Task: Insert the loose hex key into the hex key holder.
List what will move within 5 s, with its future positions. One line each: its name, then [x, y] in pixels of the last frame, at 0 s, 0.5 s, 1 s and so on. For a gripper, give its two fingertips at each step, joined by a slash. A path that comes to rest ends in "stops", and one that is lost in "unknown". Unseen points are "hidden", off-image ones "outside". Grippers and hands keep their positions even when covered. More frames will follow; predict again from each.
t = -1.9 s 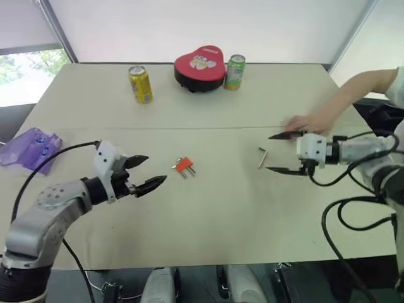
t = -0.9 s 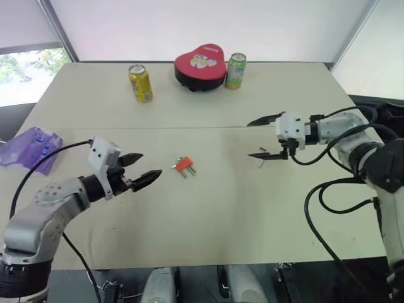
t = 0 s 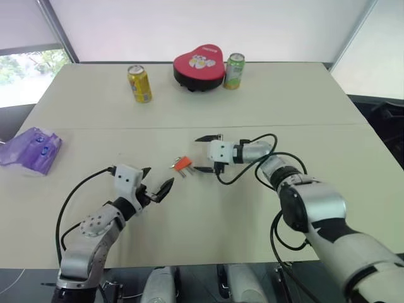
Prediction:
orange hex key holder: [182, 165] [179, 166] [181, 166] [179, 166] [178, 166] [178, 166] [180, 163] [194, 152] [194, 137] [194, 132] [193, 135]
left gripper: [151, 167]/[174, 177] [155, 170]/[177, 181] [156, 170]/[179, 181] [158, 167]/[181, 178] [159, 166]/[182, 177] [160, 166]/[182, 177] [161, 171]/[182, 184] [148, 150]/[168, 169] [168, 138]/[183, 155] [179, 130]/[193, 147] [185, 125]/[198, 142]
right gripper: [194, 141]/[193, 167] [186, 149]/[183, 175] [186, 149]/[183, 174] [191, 155]/[183, 175] [191, 157]/[179, 176] [188, 159]/[177, 174] [189, 161]/[185, 168] [200, 145]/[199, 154] [198, 128]/[201, 140] [199, 123]/[202, 135] [198, 126]/[201, 139]

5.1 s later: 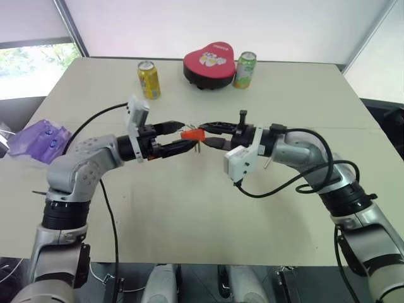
orange hex key holder: [193, 136] [196, 134] [196, 136] [196, 138] [197, 144] [198, 148] [197, 148] [198, 143] [200, 130] [201, 127] [201, 126]
silver hex key: [268, 158] [268, 158] [268, 158] [268, 158] [268, 158] [268, 158] [269, 159] [247, 113] [219, 98] [210, 98] [209, 98]
left gripper: [186, 124]/[199, 141] [198, 133]/[202, 135] [198, 135]/[202, 137] [198, 138]/[201, 140] [198, 144]/[202, 146] [200, 148]/[204, 149] [199, 148]/[203, 150] [200, 143]/[204, 145] [202, 130]/[205, 132] [203, 127]/[206, 129] [203, 126]/[207, 128]
right gripper: [198, 126]/[201, 140] [200, 123]/[203, 138] [225, 133]/[220, 144] [254, 145]/[241, 153] [271, 150]/[255, 158] [275, 154]/[264, 159] [271, 157]/[266, 158] [248, 109]/[244, 109] [221, 96]/[217, 97] [212, 95]/[209, 96] [211, 95]/[208, 96]

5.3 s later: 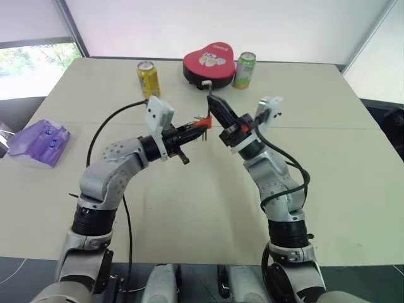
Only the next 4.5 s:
orange hex key holder: [202, 126] [202, 126] [200, 124] [200, 127] [202, 127] [202, 123] [213, 129] [221, 145] [218, 162] [218, 163]
silver hex key: [209, 98] [210, 98] [212, 100] [210, 106] [210, 111] [208, 121] [219, 131] [227, 147] [223, 163] [225, 165]
left gripper: [204, 125]/[208, 127] [204, 125]/[208, 127] [202, 123]/[206, 125] [203, 127]/[206, 129] [204, 127]/[208, 129] [203, 124]/[206, 126] [214, 129]/[218, 131] [221, 143]/[225, 145] [217, 160]/[223, 162] [201, 167]/[217, 174]
right gripper: [210, 95]/[207, 96] [212, 95]/[208, 96] [213, 96]/[210, 97] [211, 101]/[208, 103] [212, 104]/[209, 107] [213, 111]/[201, 119] [236, 118]/[220, 128] [256, 125]/[236, 134] [260, 133]/[239, 143] [262, 147]/[242, 164]

